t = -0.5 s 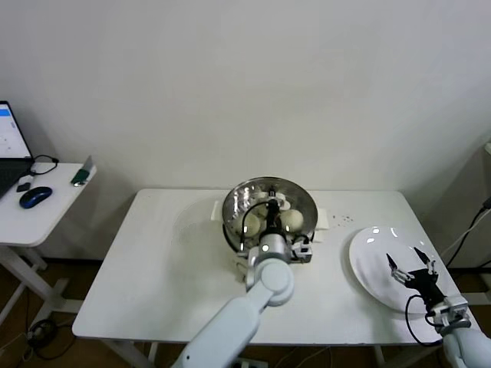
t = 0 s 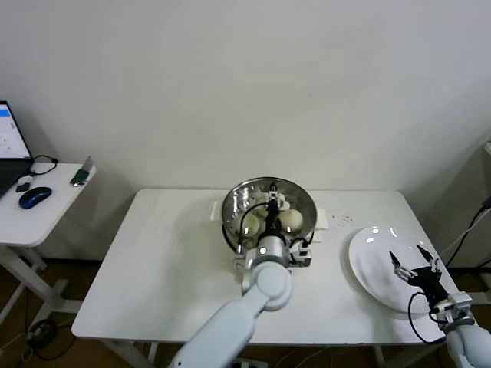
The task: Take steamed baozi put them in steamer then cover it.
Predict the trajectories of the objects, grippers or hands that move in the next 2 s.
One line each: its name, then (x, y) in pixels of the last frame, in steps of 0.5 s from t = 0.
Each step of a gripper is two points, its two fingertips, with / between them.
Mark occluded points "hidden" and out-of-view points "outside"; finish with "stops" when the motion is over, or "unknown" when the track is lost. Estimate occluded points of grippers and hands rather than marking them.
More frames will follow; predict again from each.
robot's left gripper: (273, 182)/(272, 193) (267, 181)/(267, 203) (213, 179)/(224, 201) (157, 199)/(187, 211) (138, 216)/(171, 219)
robot's right gripper: (420, 247)/(391, 252) (418, 244)/(390, 250) (416, 242)/(387, 248) (415, 241)/(386, 247) (411, 236)/(382, 242)

